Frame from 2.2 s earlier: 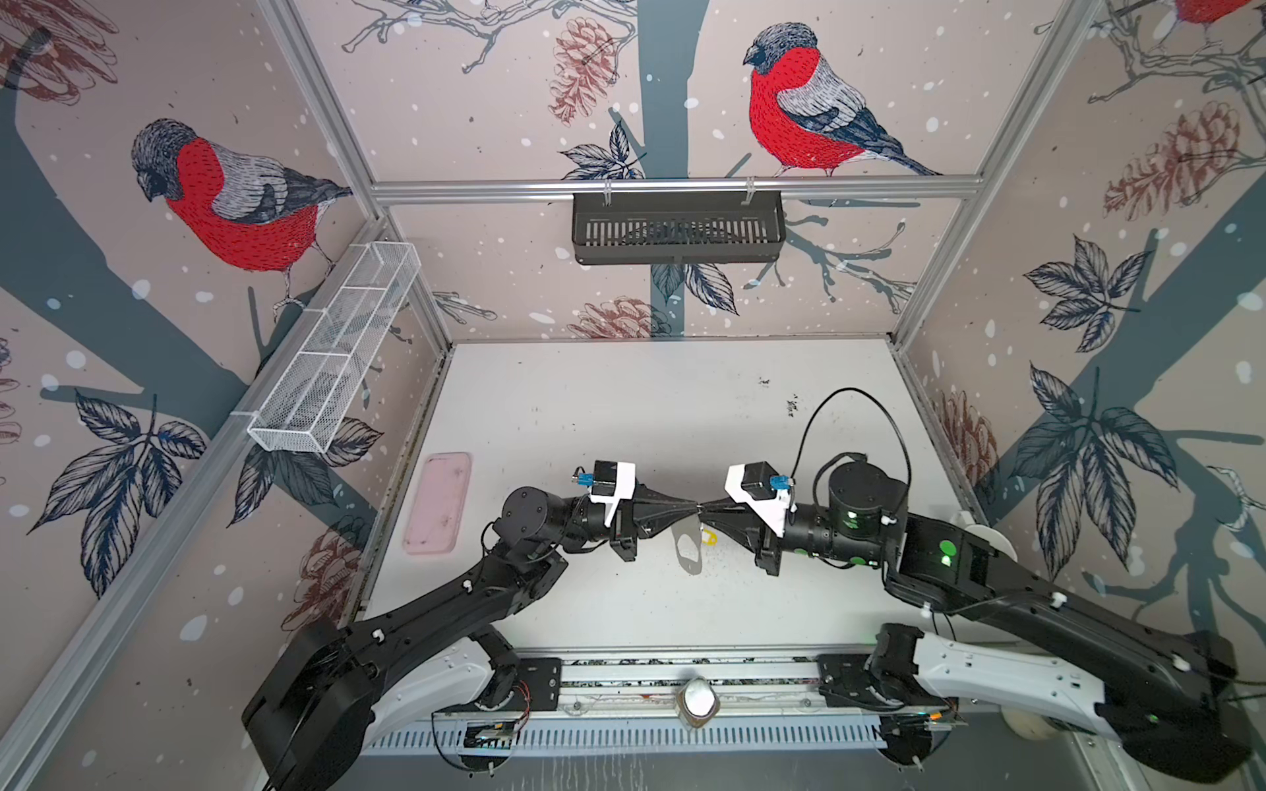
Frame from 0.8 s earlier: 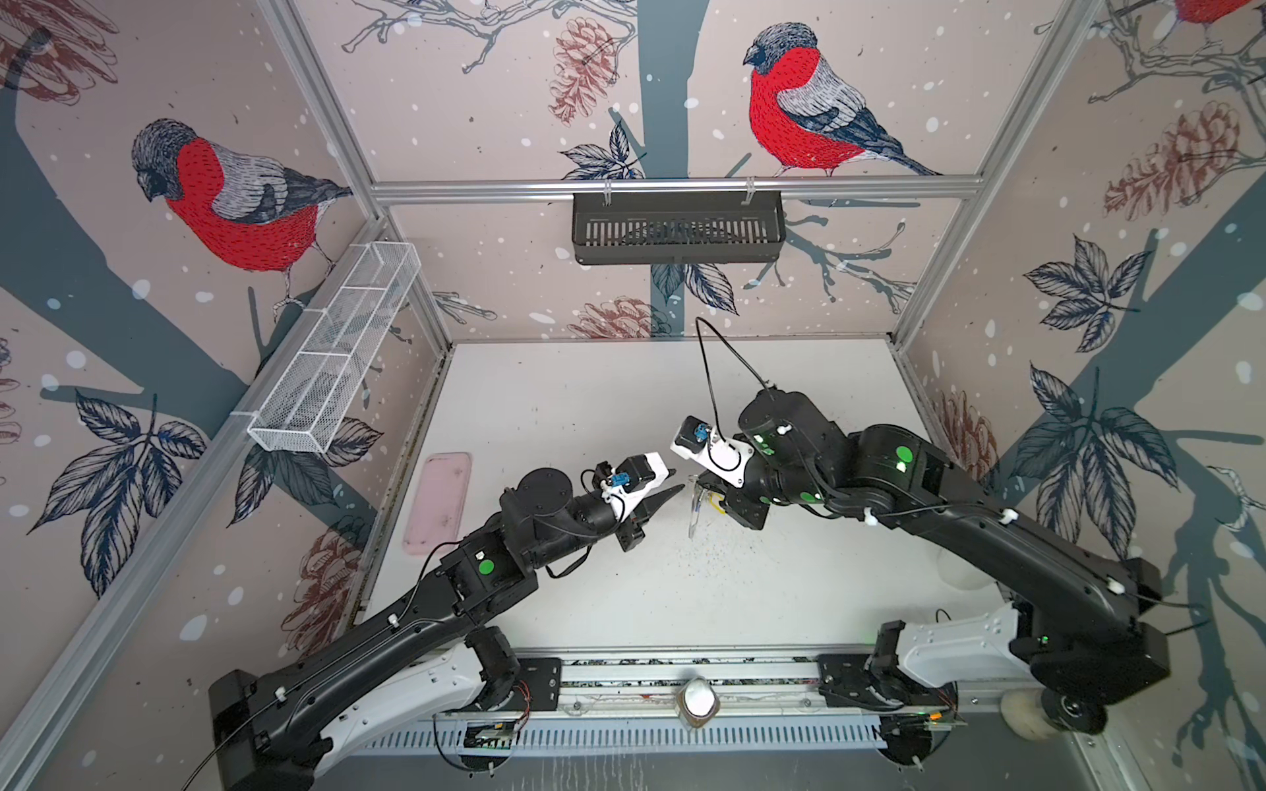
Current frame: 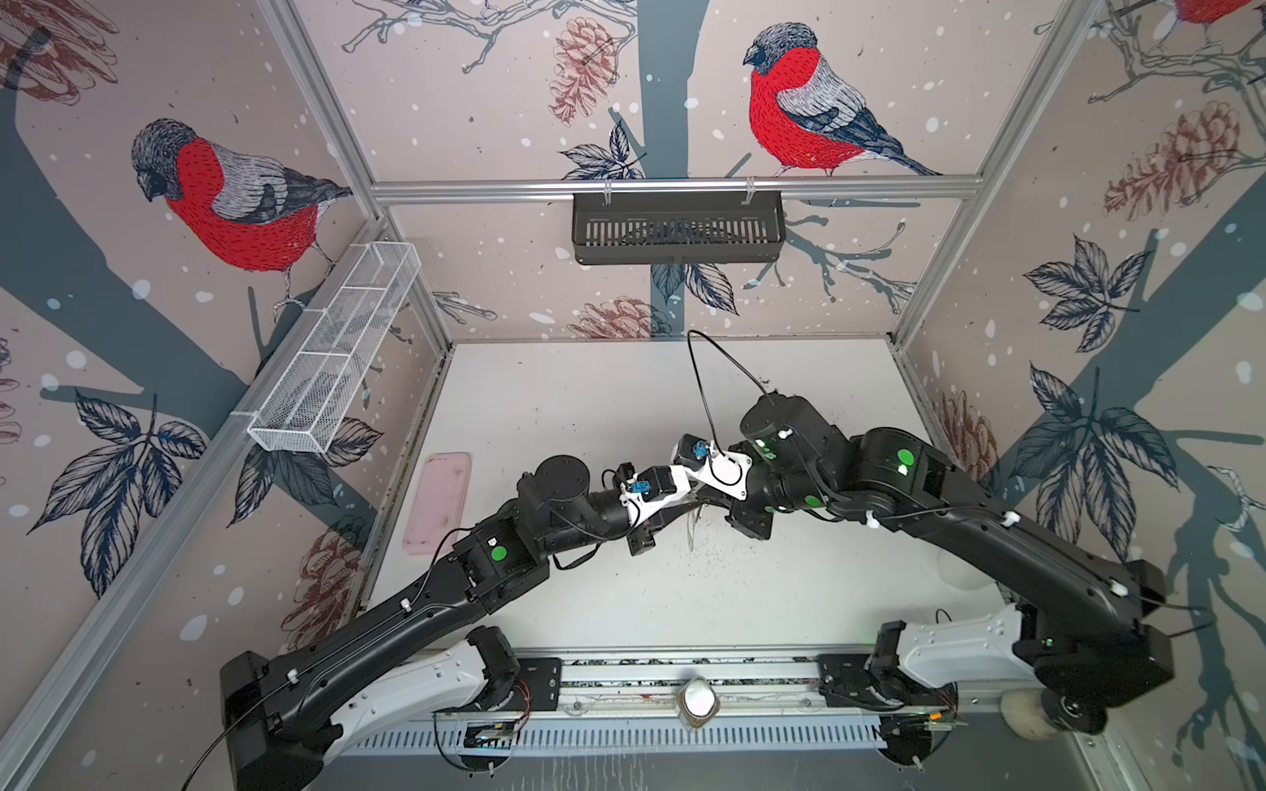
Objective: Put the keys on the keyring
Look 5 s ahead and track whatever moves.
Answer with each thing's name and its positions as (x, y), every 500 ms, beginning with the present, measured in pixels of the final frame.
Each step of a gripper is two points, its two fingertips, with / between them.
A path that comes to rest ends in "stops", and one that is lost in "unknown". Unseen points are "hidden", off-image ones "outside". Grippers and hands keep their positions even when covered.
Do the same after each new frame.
robot's right gripper: (700, 499)/(700, 498) (701, 504)/(701, 503) (708, 508)/(709, 507) (712, 507)/(712, 506) (709, 506)/(710, 505) (710, 505)/(711, 504) (710, 502)/(710, 500) (712, 500)/(718, 484) (706, 501)/(709, 495) (688, 514)/(689, 511) (699, 528)/(708, 504)

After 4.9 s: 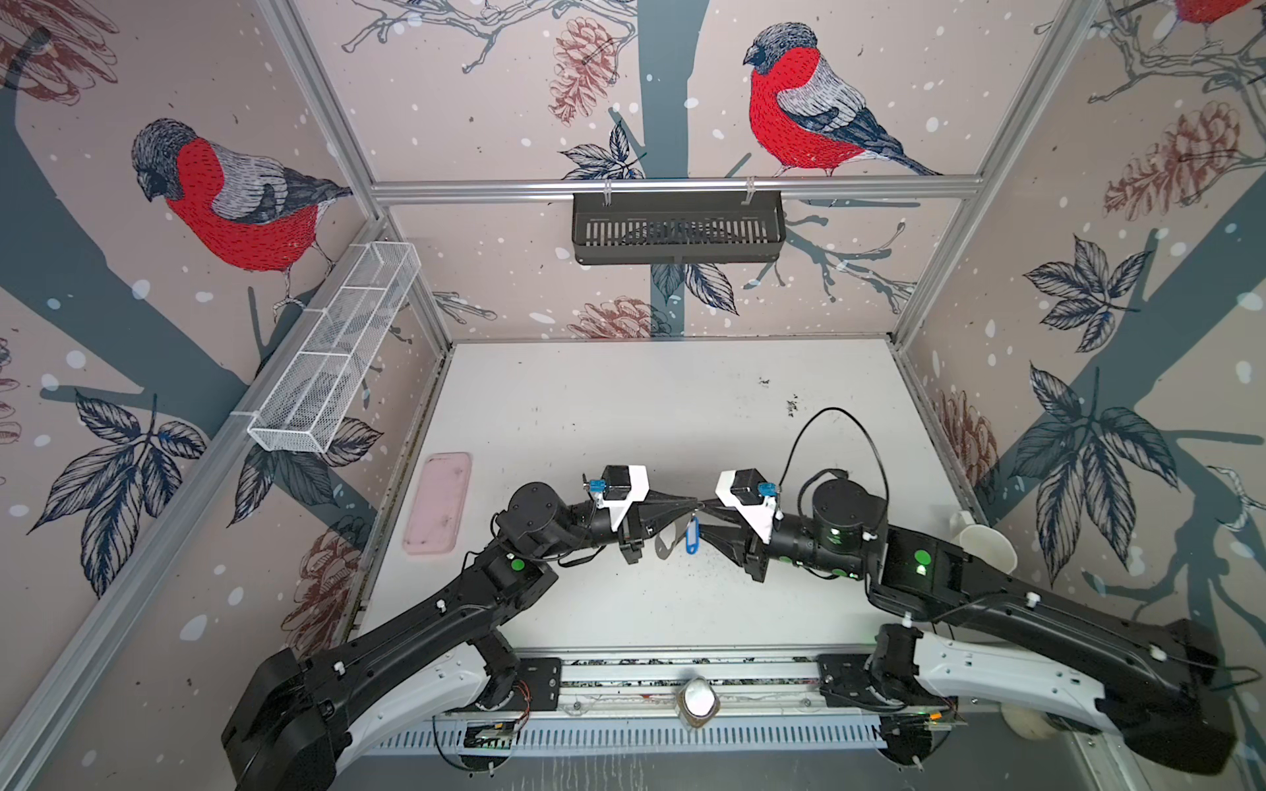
key with yellow tag: hidden hidden hidden hidden (661, 542) hidden hidden hidden (695, 535) stops
key with blue tag: (692, 534) (712, 526) hidden (702, 542) hidden hidden (691, 515) (680, 498) (690, 516) hidden hidden
robot's left gripper: (697, 502)/(697, 502) (692, 508)/(693, 508) (695, 510)/(695, 510) (693, 512)/(693, 513) (692, 513)/(692, 513) (694, 514)/(694, 515) (675, 484)/(680, 502) (656, 481)/(662, 492) (674, 494)/(678, 508) (681, 506)/(683, 511) (686, 506)/(686, 511)
robot's right gripper: (690, 527)/(697, 507) (714, 514)/(718, 504) (694, 518)/(696, 512) (697, 529)/(703, 507) (699, 520)/(702, 511) (691, 518)/(692, 515) (692, 500)/(692, 499) (685, 489)/(685, 488) (687, 513)/(687, 512) stops

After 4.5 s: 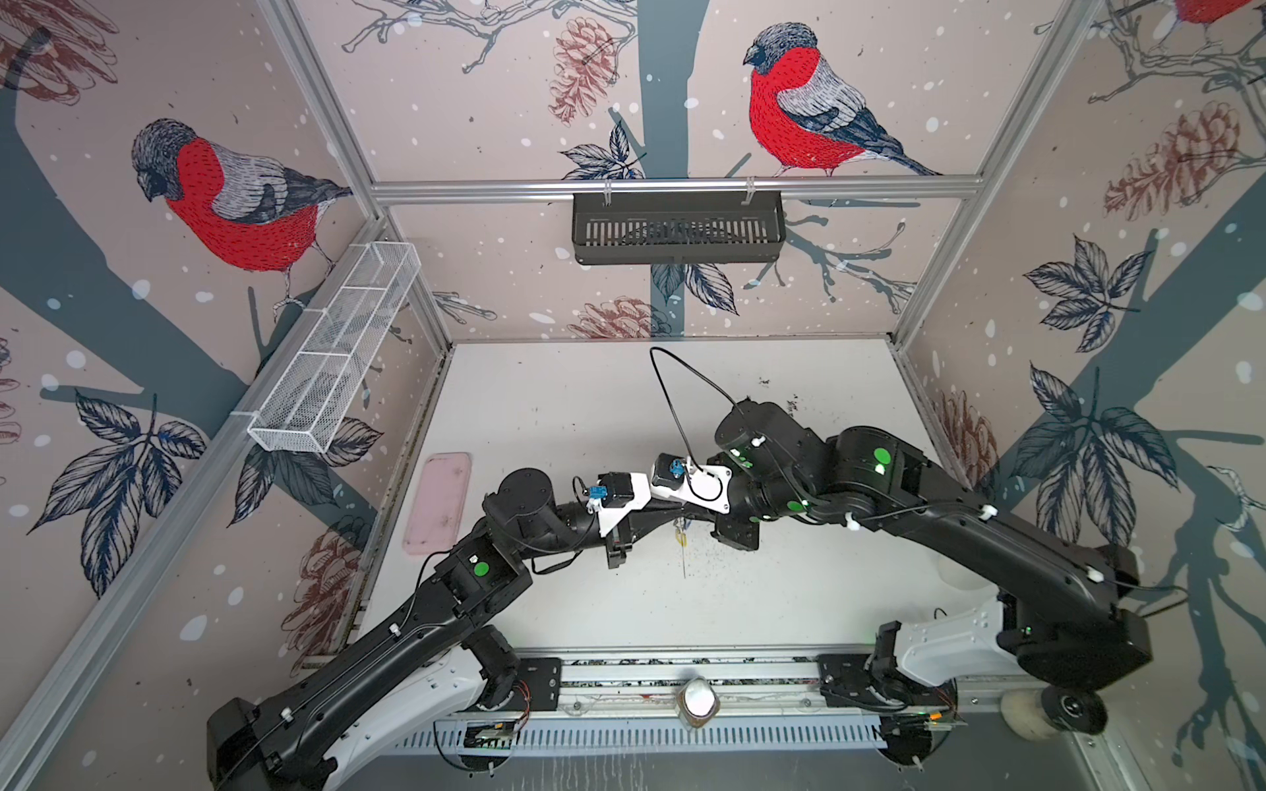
grey metal keyring plate: (683, 544) (680, 546) (680, 542) (675, 534) (676, 534) (677, 534) (687, 537) (691, 535) (689, 531) (687, 527) (686, 510)
key with yellow tag: (680, 534) (690, 534) (696, 542) (678, 528) (670, 521) hidden hidden hidden hidden (688, 514) (686, 508)
key with blue tag: hidden hidden (696, 528) (683, 522) hidden hidden (694, 502) (695, 499) (697, 494) (698, 489) (702, 468)
robot's left gripper: (681, 506)/(683, 511) (686, 506)/(686, 511) (690, 509)/(690, 510) (683, 502)/(683, 502) (681, 496)/(681, 497) (679, 504)/(679, 505) (678, 503)/(678, 504) (681, 504)/(681, 505) (687, 504)/(687, 505) (673, 489)/(680, 509) (660, 487)/(670, 508)
robot's right gripper: (685, 515)/(685, 514) (689, 519)/(689, 518) (693, 517)/(693, 516) (690, 515)/(693, 501) (690, 524)/(695, 509) (674, 526)/(681, 504) (686, 511)/(687, 508) (686, 507)/(687, 505) (688, 502)/(689, 499) (691, 492)/(692, 489) (700, 465)/(701, 462)

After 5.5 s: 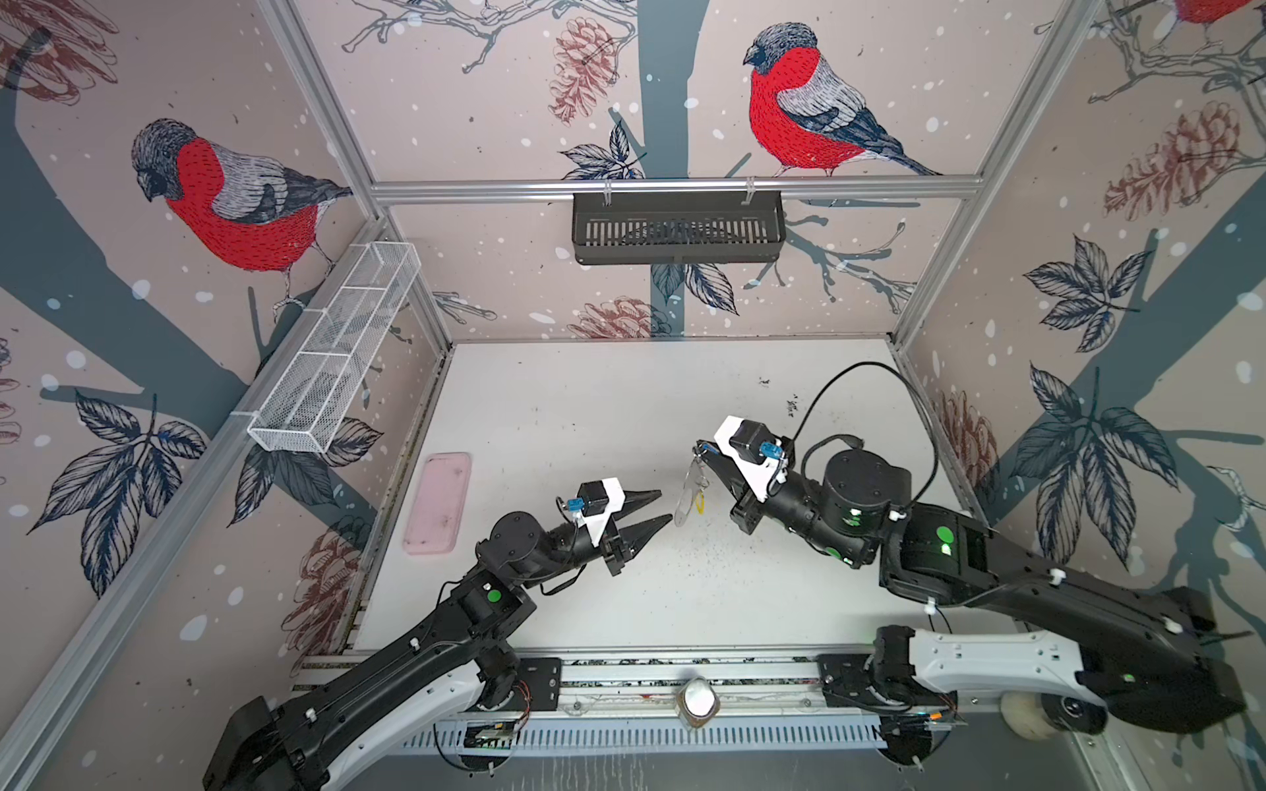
grey metal keyring plate: (690, 490) (687, 485) (684, 481) (674, 477) (671, 464) (681, 463) (693, 466) (697, 460) (698, 445) (690, 437) (723, 430)
key with blue tag: (702, 449) (699, 444) (696, 441) (695, 443) (703, 446) (727, 444) (747, 440) (751, 441) (756, 441) hidden hidden
robot's left gripper: (661, 493)/(671, 514) (671, 500)/(680, 522) (670, 500)/(680, 523) (665, 491)/(677, 513) (660, 481)/(661, 482) (669, 485)/(669, 486) (670, 483)/(670, 483) (675, 471)/(675, 472) (682, 459)/(682, 459) (675, 451)/(676, 451) (706, 445)/(706, 446)
robot's right gripper: (697, 448)/(699, 446) (693, 444)/(695, 442) (691, 443)/(692, 440) (688, 444)/(690, 441) (694, 449)/(696, 446) (723, 441)/(725, 439) (742, 440)/(743, 438) (747, 439)/(749, 438) (750, 453)/(758, 449) (765, 455)/(780, 449) (803, 453)/(821, 451)

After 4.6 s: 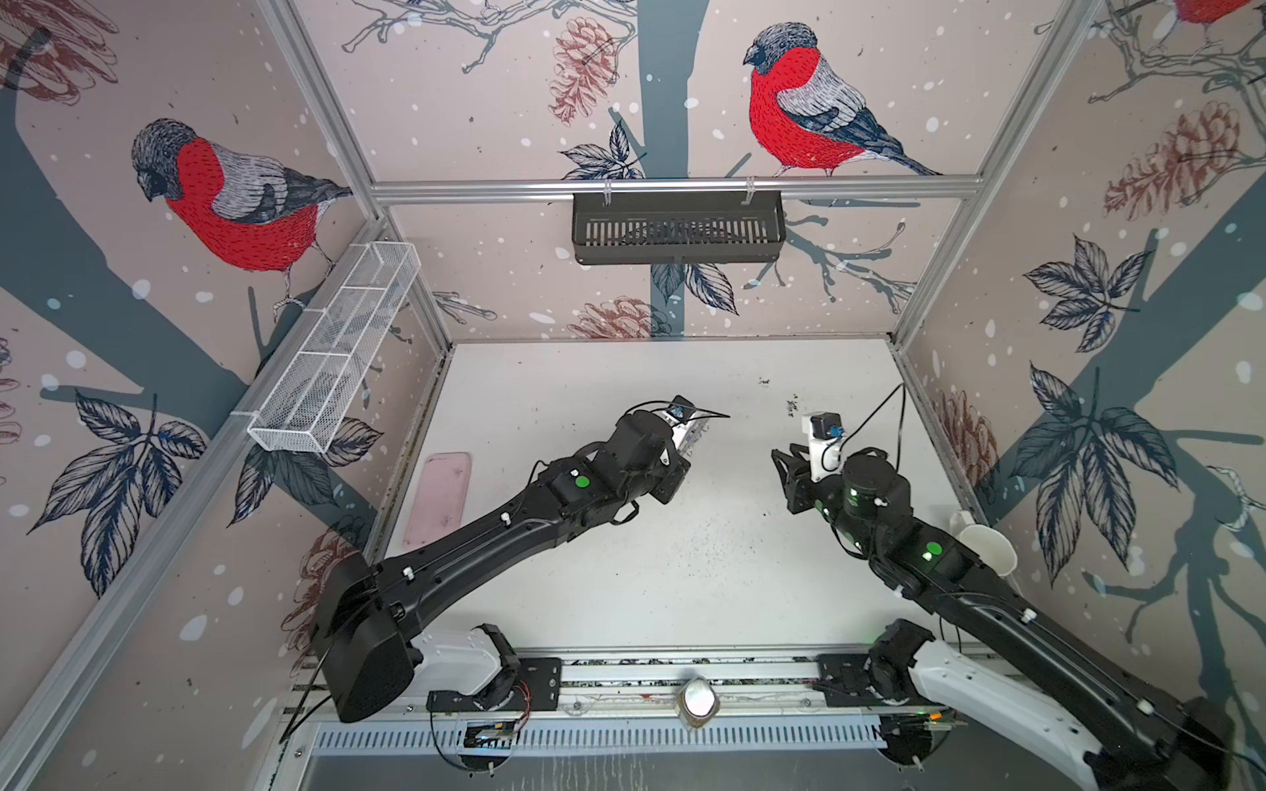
grey metal keyring plate: (688, 435) (732, 429) (755, 445) (766, 442) (787, 441) (759, 447) (743, 439) (763, 436) (797, 451) (789, 463) (750, 456)
key with yellow tag: hidden (708, 481) (735, 486) (747, 484) (770, 489) (743, 490) (731, 480) (734, 474) (764, 488) (777, 506) (763, 497)
key with blue tag: hidden hidden (763, 453) (777, 452) (803, 453) (773, 458) (758, 445) (775, 441) (805, 453) (807, 463) (786, 452)
robot's left gripper: (676, 452)/(676, 452) (718, 445)/(718, 445) (746, 450)/(747, 450) (753, 451)/(753, 451) (782, 450)/(782, 450) (749, 456)/(749, 456) (732, 445)/(732, 446) (760, 442)/(760, 442) (789, 454)/(789, 454) (782, 467)/(782, 467) (746, 457)/(747, 457)
robot's right gripper: (774, 453)/(791, 448) (809, 451)/(829, 450) (825, 451)/(846, 452) (828, 450)/(847, 451) (836, 449)/(855, 451) (839, 449)/(859, 452) stops

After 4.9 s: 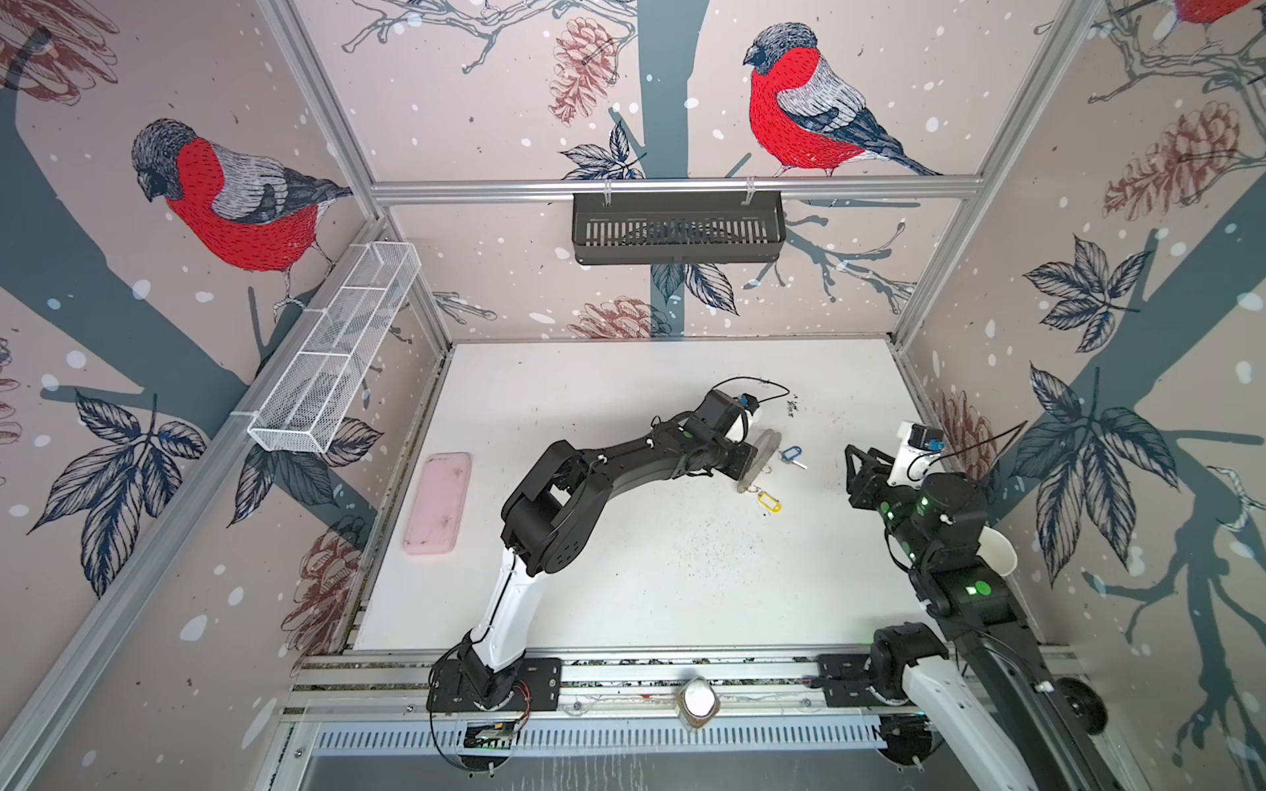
grey metal keyring plate: (756, 459) (728, 443) (712, 439) (704, 441) stops
key with yellow tag: (767, 500) (744, 483) (732, 475) (726, 471) (726, 471) (726, 471) (726, 471) (724, 472) (722, 473) (720, 478) (718, 483)
key with blue tag: (791, 455) (764, 443) (754, 437) (744, 433) stops
robot's left gripper: (751, 460)/(751, 460) (720, 445)/(720, 445) (699, 439)/(700, 439) (686, 444)/(691, 444) (670, 439)/(678, 439) (644, 423)/(658, 424) (624, 431)/(641, 433) stops
robot's right gripper: (848, 448)/(869, 451) (848, 448)/(868, 452) (847, 449)/(868, 452) (846, 449)/(867, 453) (846, 450)/(867, 453) (810, 459)/(833, 462) (750, 455)/(760, 454) (730, 464)/(744, 463) (710, 490)/(722, 487) (716, 484)/(730, 480) (715, 479)/(733, 473)

